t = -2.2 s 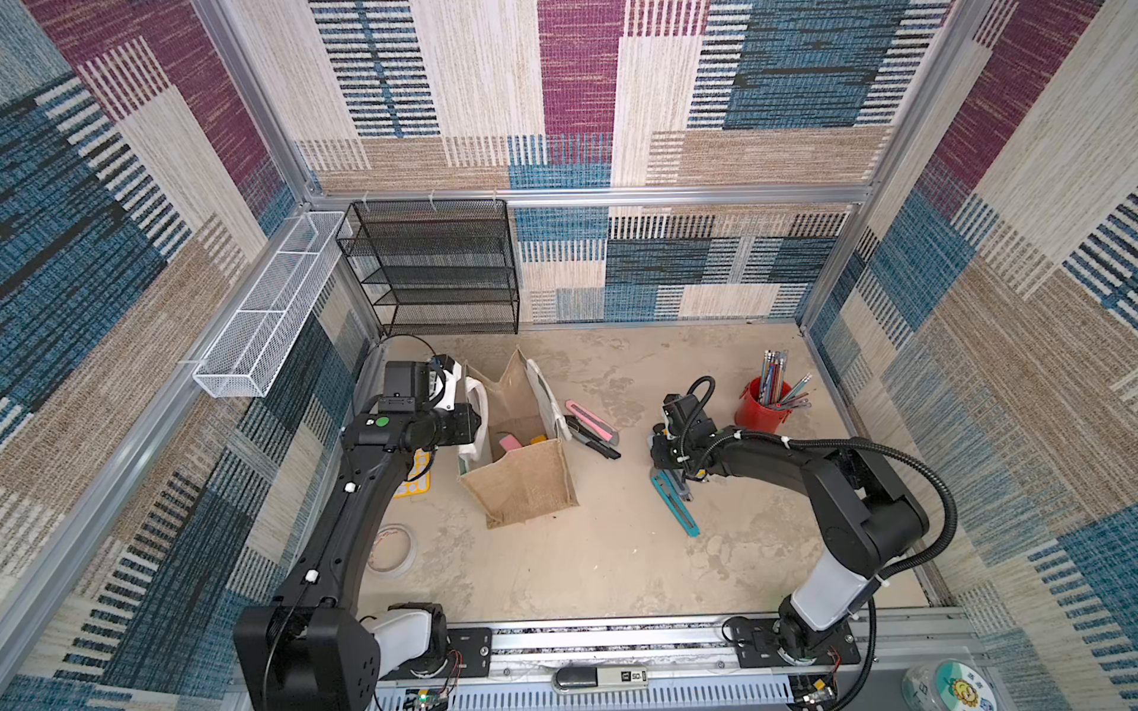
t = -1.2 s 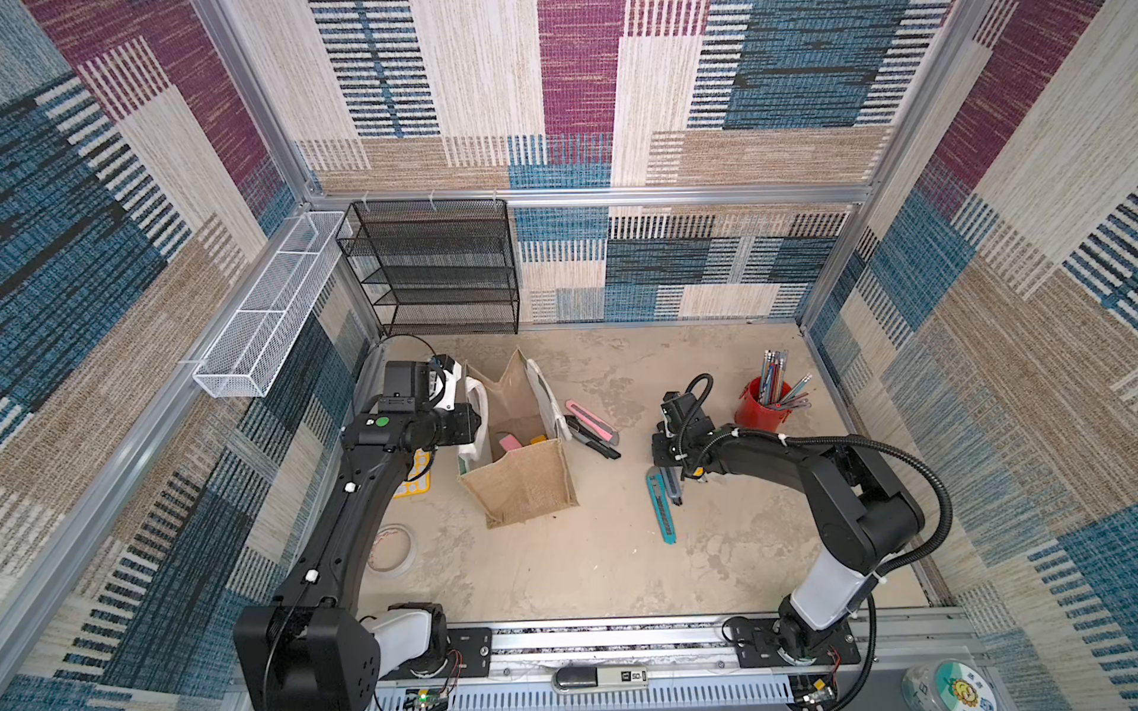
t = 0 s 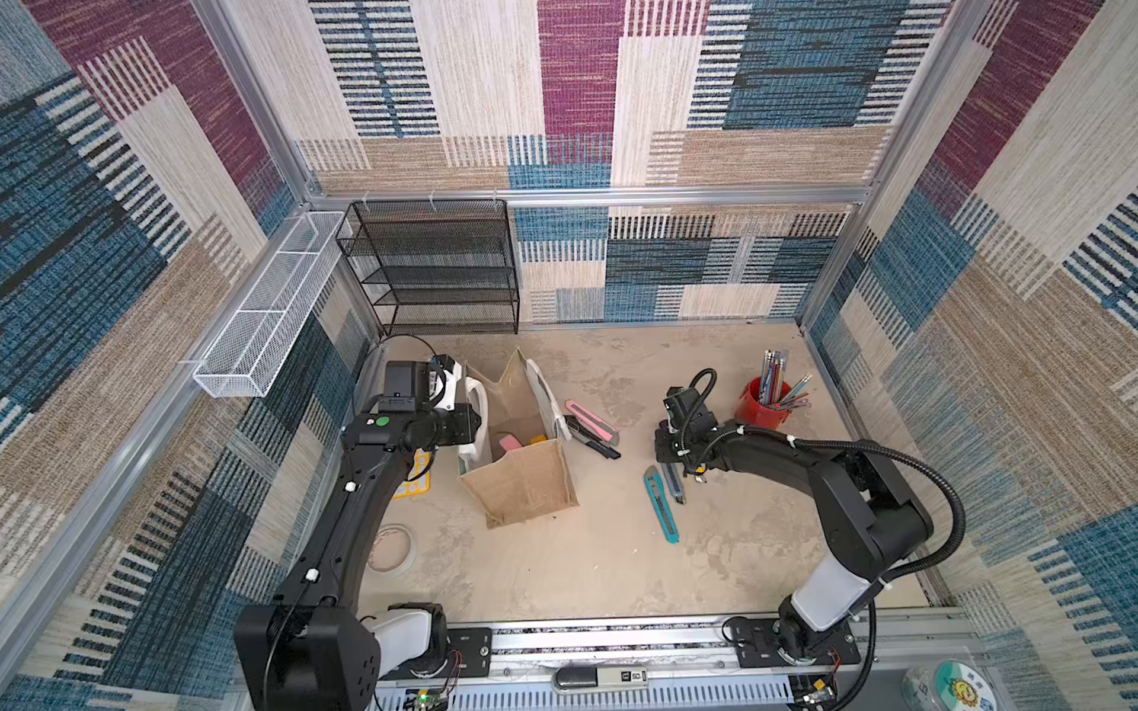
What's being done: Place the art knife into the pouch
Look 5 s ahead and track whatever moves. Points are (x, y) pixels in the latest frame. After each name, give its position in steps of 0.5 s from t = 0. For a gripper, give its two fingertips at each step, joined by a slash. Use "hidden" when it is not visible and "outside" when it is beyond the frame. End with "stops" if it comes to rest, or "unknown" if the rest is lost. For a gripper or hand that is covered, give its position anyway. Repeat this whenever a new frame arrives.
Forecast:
grey-blue art knife: (672, 471) (672, 471) (670, 469) (670, 471) (669, 470) (668, 468) (667, 466) (670, 469) (673, 473) (674, 475) (664, 439)

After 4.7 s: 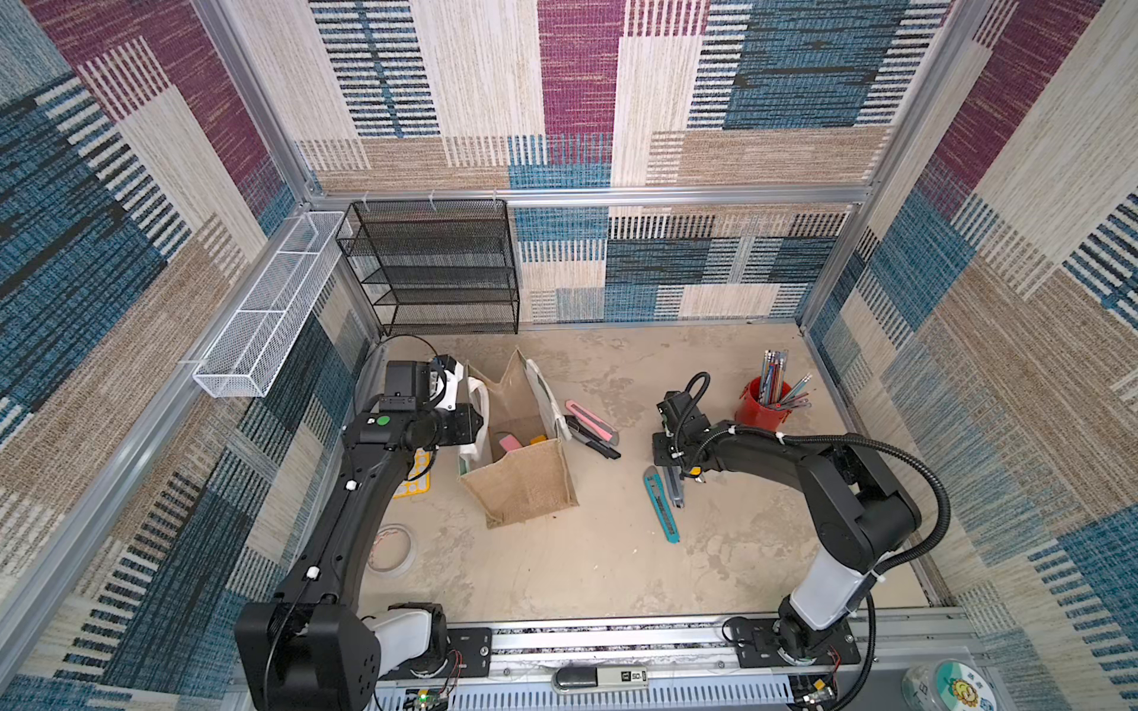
grey-blue art knife: (674, 475) (659, 421) (592, 379) (529, 372) (515, 407) (508, 432) (502, 457) stops
robot's right gripper: (659, 450)/(670, 450) (654, 408)/(665, 408) (576, 341)/(587, 338) (496, 338)/(507, 333) (481, 367)/(513, 351) (572, 380)/(604, 368) (639, 465)/(667, 463) (647, 485)/(667, 484) (648, 485)/(663, 484) (648, 477)/(662, 476) (653, 474)/(666, 473)

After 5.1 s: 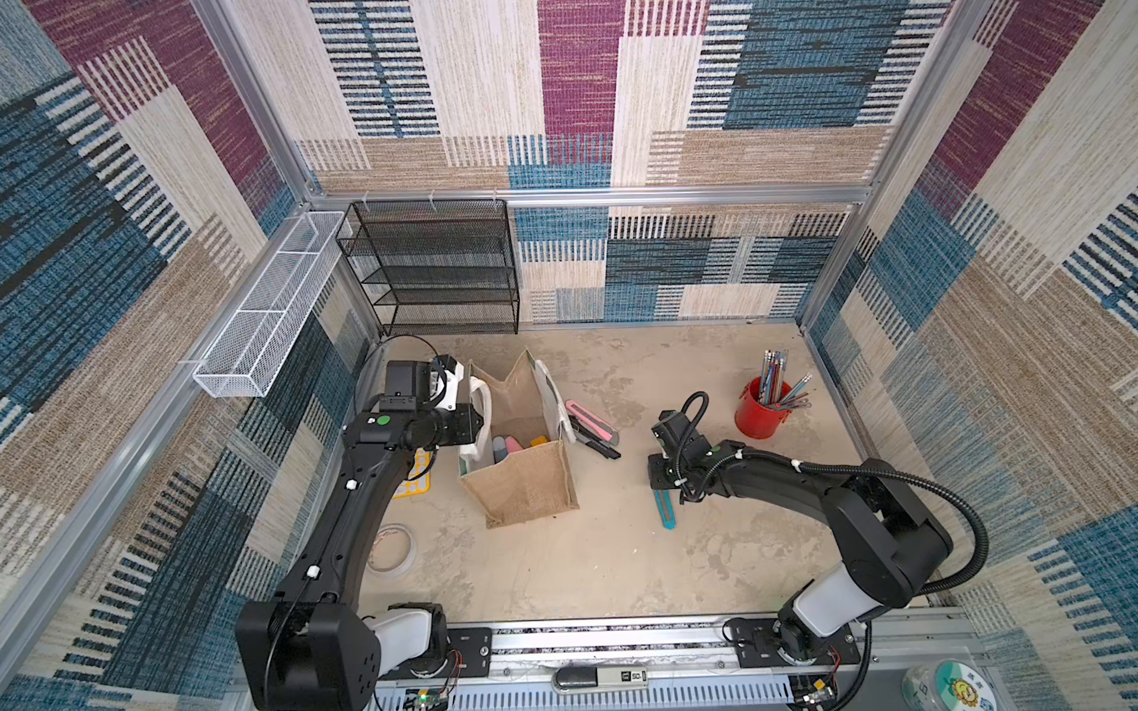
robot's right gripper: (653, 473)/(665, 472) (652, 475)/(664, 474) (647, 449)/(656, 449) (607, 363)/(616, 362) (629, 449)/(654, 443) (643, 476)/(669, 466) (649, 480)/(665, 474) (646, 472)/(657, 468) (648, 473)/(660, 470) (646, 451)/(648, 451) (640, 464)/(652, 462)

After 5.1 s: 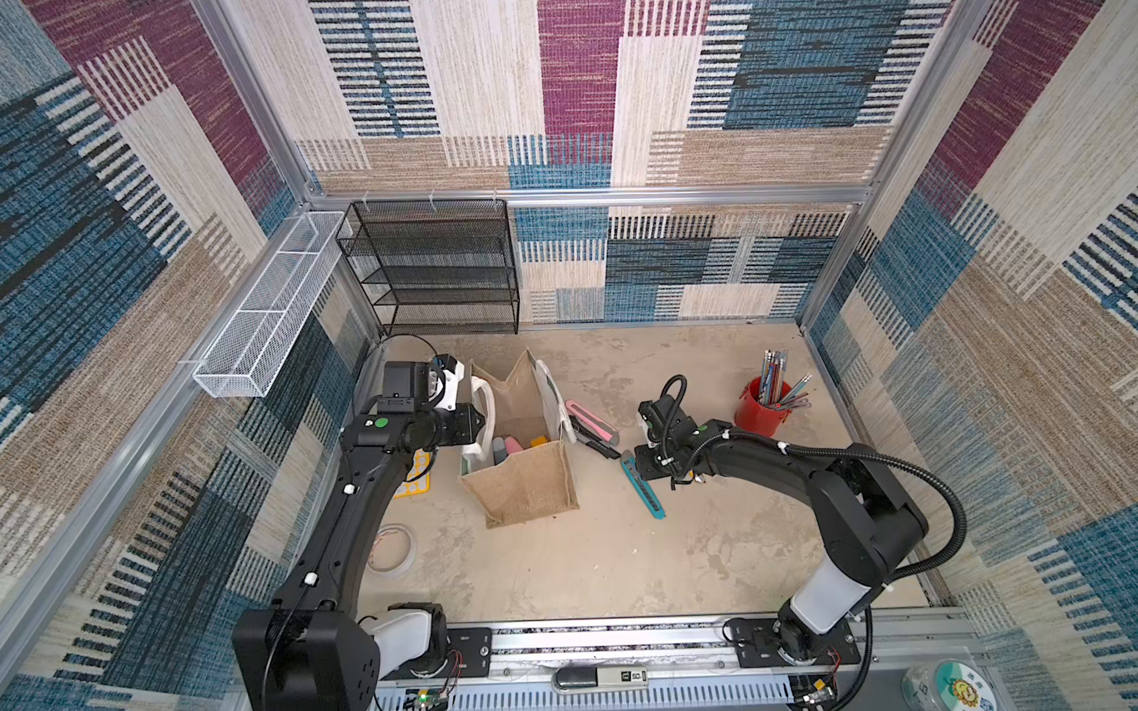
teal art knife: (642, 487) (645, 486) (642, 467) (606, 383) (534, 378) (527, 425) (526, 444) stops
black and yellow art knife: (685, 450) (685, 450) (685, 450) (685, 450) (685, 450) (685, 450) (685, 450) (685, 450) (683, 449) (677, 446) (648, 410)
robot's right gripper: (637, 467)/(651, 464) (629, 468)/(641, 465) (641, 467)/(645, 467) (604, 355)/(609, 354) (512, 358)/(516, 356) (516, 365)/(555, 347) (645, 402)/(680, 401) (664, 430)/(694, 429) (670, 434)/(687, 433) (668, 428)/(683, 428) (644, 375)/(659, 375)

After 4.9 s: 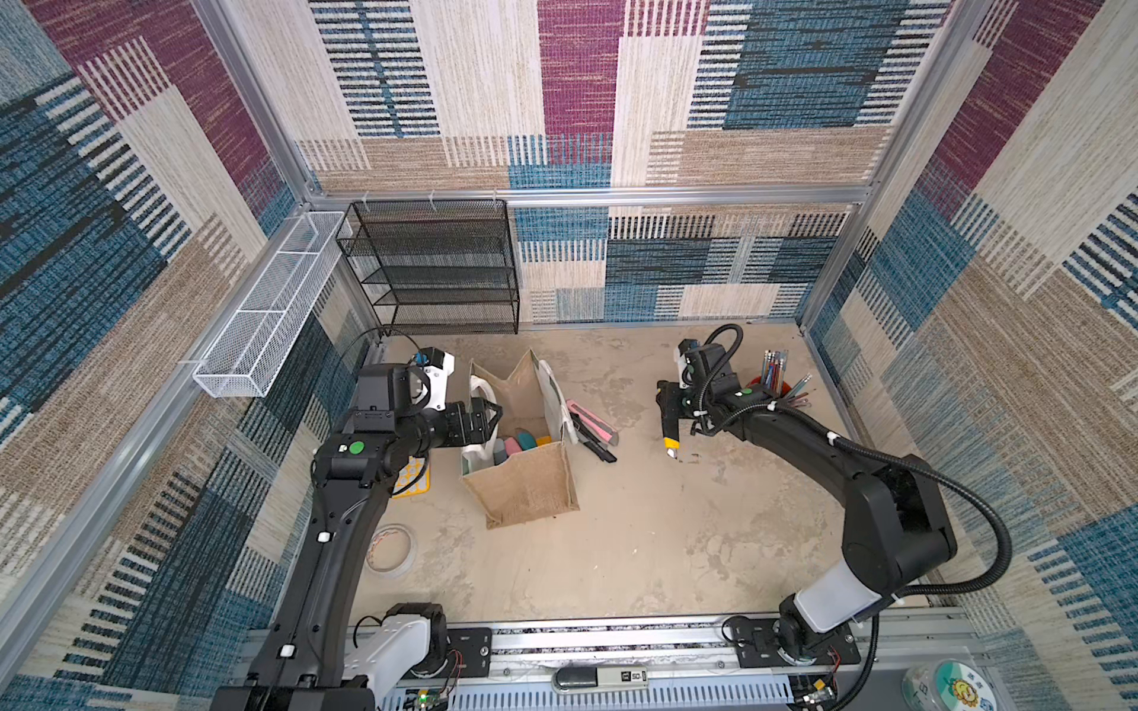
black and yellow art knife: (669, 419) (591, 384) (534, 385) (517, 389) (509, 378) (522, 431) (510, 446) stops
robot's right gripper: (657, 398)/(672, 398) (581, 351)/(594, 348) (507, 364)/(519, 359) (496, 372)/(507, 368) (489, 358)/(501, 354) (496, 391)/(526, 381) (533, 351)/(571, 339) (595, 382)/(611, 381) (587, 412)/(600, 411) (571, 427)/(587, 425) (574, 433)/(591, 429)

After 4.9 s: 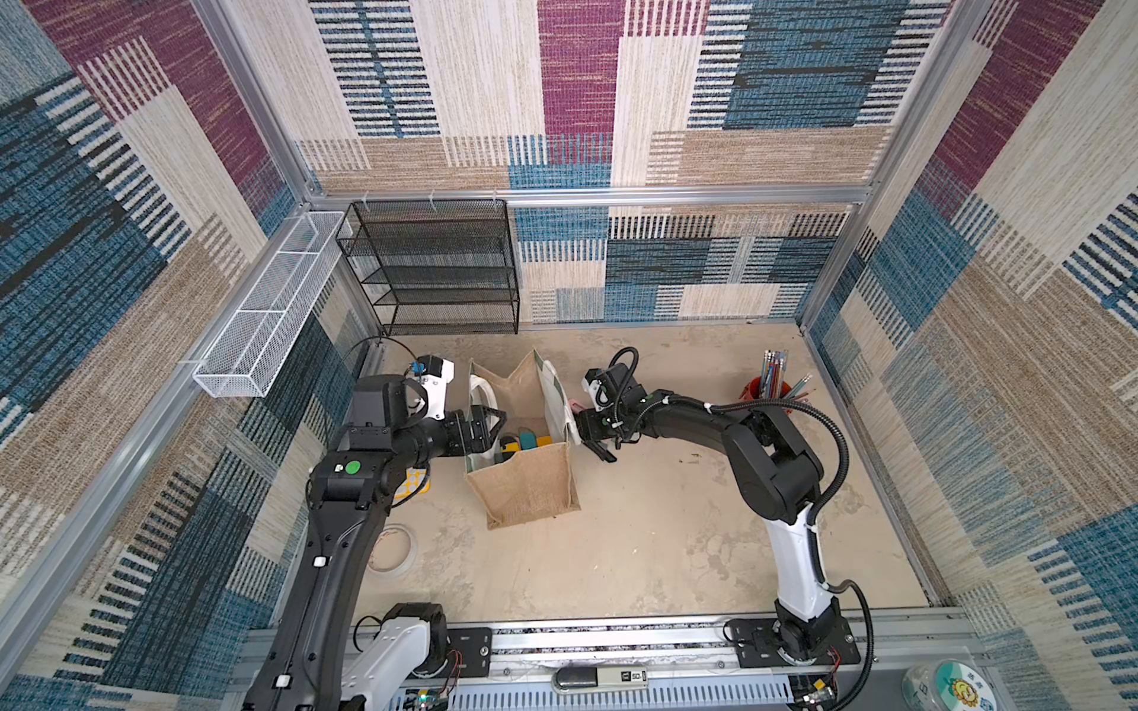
black art knife: (592, 441) (597, 435) (603, 430) (608, 425) (587, 384) (532, 398) (503, 450) stops
robot's right gripper: (574, 431)/(591, 428) (571, 429)/(587, 424) (581, 431)/(594, 428) (587, 404)/(601, 401) (563, 362)/(577, 358) (502, 380)/(515, 374) (486, 389)/(502, 381) (518, 360)/(547, 349) (604, 381)/(626, 379) (606, 410)/(621, 407) (610, 421)/(623, 418)

